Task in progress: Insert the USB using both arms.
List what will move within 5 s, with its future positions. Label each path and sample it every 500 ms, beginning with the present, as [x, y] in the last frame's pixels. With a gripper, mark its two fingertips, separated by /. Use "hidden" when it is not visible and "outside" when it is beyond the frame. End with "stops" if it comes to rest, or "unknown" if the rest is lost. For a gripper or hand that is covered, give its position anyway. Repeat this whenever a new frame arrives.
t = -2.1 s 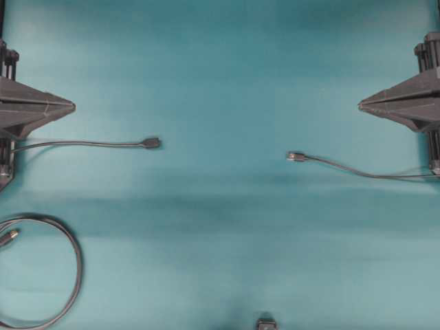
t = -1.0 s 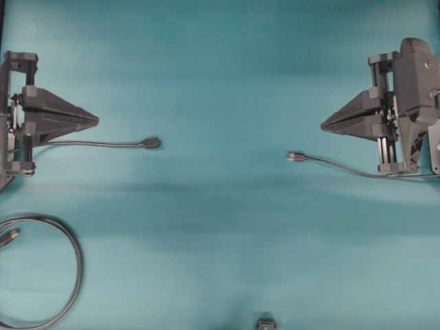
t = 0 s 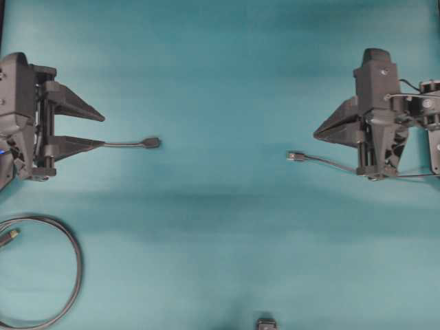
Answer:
robot's left gripper: [107, 118]/[107, 153] [105, 125]/[105, 158] [107, 121]/[108, 158] [115, 122]/[116, 159] [133, 126]/[135, 161] [138, 127]/[140, 161] [138, 127]/[139, 162] [138, 127]/[139, 162] [138, 129]/[139, 163] [146, 132]/[147, 161] [147, 135]/[148, 162]
robot's right gripper: [316, 135]/[316, 127] [312, 151]/[314, 121] [303, 157]/[307, 130] [296, 160]/[301, 133] [300, 163]/[305, 138] [294, 167]/[299, 142] [300, 169]/[305, 148] [305, 171]/[308, 153] [309, 169]/[311, 157] stops

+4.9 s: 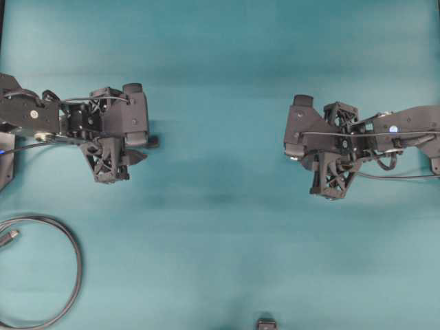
black USB socket cable end: [151, 143] [150, 144] [152, 153] [151, 160] [153, 161] [157, 162] [162, 164] [183, 167] [208, 159] [222, 151] [230, 150]
silver-tipped USB plug cable end: [300, 157] [300, 158] [299, 162] [299, 156] [306, 139] [314, 121] [315, 112] [296, 113] [273, 122] [261, 133] [257, 141]
robot's left gripper: [146, 135]/[148, 162] [150, 141]/[150, 154] [152, 151]/[152, 162] [146, 156]/[146, 168] [148, 160]/[150, 171] [157, 154]/[161, 162] [158, 167]/[163, 169] [176, 178]/[178, 176] [208, 163]/[211, 159] [218, 158]/[221, 154] [229, 158]/[232, 154]
robot's right gripper: [309, 170]/[311, 158] [309, 170]/[311, 158] [308, 171]/[309, 159] [310, 162]/[311, 149] [318, 158]/[318, 144] [326, 134]/[327, 119] [325, 124]/[328, 109] [311, 113]/[313, 100] [285, 125]/[285, 115] [274, 139]/[272, 129] [271, 144]/[269, 134]

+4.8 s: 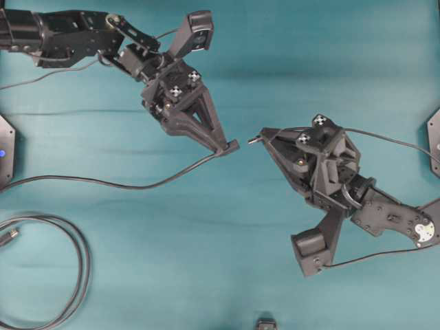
black USB socket cable end: [229, 148] [231, 154] [233, 160] [235, 161] [237, 161] [238, 161] [239, 160] [240, 158] [241, 153] [251, 149] [252, 143]
silver-tipped USB plug cable end: [258, 138] [257, 144] [257, 150] [258, 153] [256, 152] [255, 151] [257, 151] [258, 150] [259, 147] [267, 142] [268, 137]
robot's left gripper: [225, 156]/[228, 152] [230, 159]/[234, 155] [229, 166]/[233, 164] [231, 168]/[234, 166] [232, 170]/[236, 168] [232, 165]/[236, 163] [234, 165]/[238, 163] [236, 164]/[240, 162] [238, 157]/[242, 155] [252, 152]/[256, 149] [250, 144]/[254, 141]
robot's right gripper: [272, 141]/[270, 132] [269, 148]/[267, 138] [271, 154]/[268, 144] [270, 158]/[267, 148] [269, 155]/[266, 145] [269, 155]/[266, 144] [269, 155]/[266, 144] [267, 155]/[264, 146] [266, 155]/[263, 146] [267, 154]/[263, 145] [270, 141]/[268, 131]

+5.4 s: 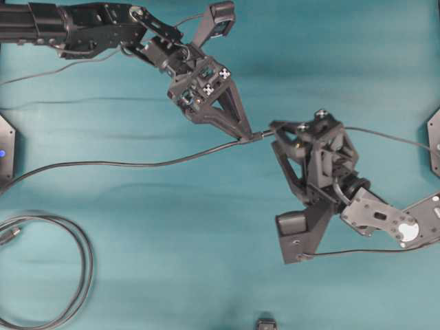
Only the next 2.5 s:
black USB socket cable end: [252, 138] [246, 144] [230, 159] [222, 153] stops
silver-tipped USB plug cable end: [269, 133] [262, 140] [245, 159] [236, 155] stops
robot's left gripper: [249, 143]/[254, 141] [246, 145]/[250, 145] [229, 159]/[231, 168] [224, 148]/[223, 159] [231, 137]/[227, 168] [229, 119]/[229, 156]
robot's right gripper: [278, 147]/[275, 121] [288, 152]/[290, 114] [332, 112]/[358, 59] [346, 98]/[376, 50] [352, 94]/[382, 46] [366, 113]/[384, 65]

